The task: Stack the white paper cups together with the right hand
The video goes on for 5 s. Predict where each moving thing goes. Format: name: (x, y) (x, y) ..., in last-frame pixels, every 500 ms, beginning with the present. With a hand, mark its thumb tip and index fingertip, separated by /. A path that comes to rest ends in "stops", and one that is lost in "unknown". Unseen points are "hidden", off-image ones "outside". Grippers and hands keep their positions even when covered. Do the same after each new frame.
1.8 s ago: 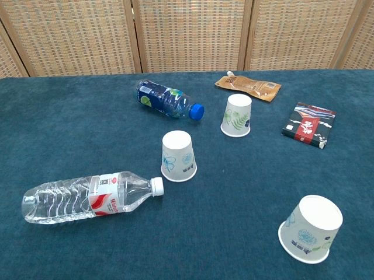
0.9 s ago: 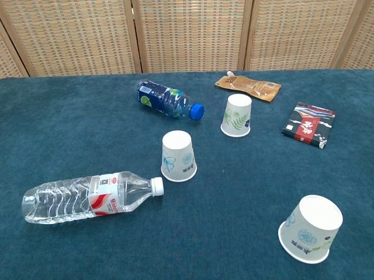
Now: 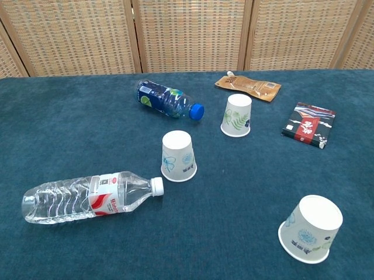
white paper cup with blue and green flowers: (310, 229) (310, 229) (310, 229) (310, 229) (310, 229) (312, 229) (311, 192) (303, 134) (276, 117) (271, 114) (265, 112)
five-fingered robot hand: outside (373, 219)/(364, 144) (373, 229)/(337, 156) (366, 242)/(309, 172) (341, 248)/(288, 184) (328, 243)/(299, 199) (325, 203)/(303, 166) (313, 139)/(297, 111) (283, 120)/(269, 96) (275, 116)/(264, 95) (268, 113)/(258, 93)

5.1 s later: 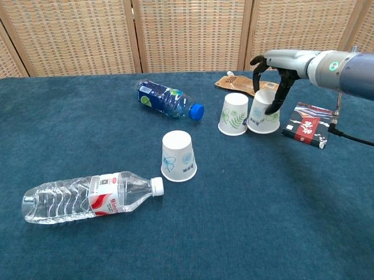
white paper cup with blue flowers: (178, 156) (178, 156) (178, 156) (178, 156) (178, 156) (178, 156) (179, 157) (183, 150) (207, 113) (250, 78) (267, 75)
five-fingered robot hand: (266, 113)/(257, 93) (268, 114)/(257, 92) (274, 115)/(253, 78) (263, 128)/(237, 88) (240, 143)/(212, 103) (209, 154)/(183, 118) (195, 161)/(174, 129) (194, 155)/(177, 126) (216, 116)/(203, 87) (258, 81)/(248, 53) (275, 78)/(267, 52)

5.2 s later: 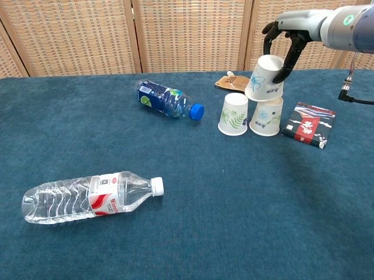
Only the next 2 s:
five-fingered robot hand: (274, 82)/(266, 56) (270, 85)/(259, 59) (287, 77)/(268, 40) (310, 71)/(288, 25) outside

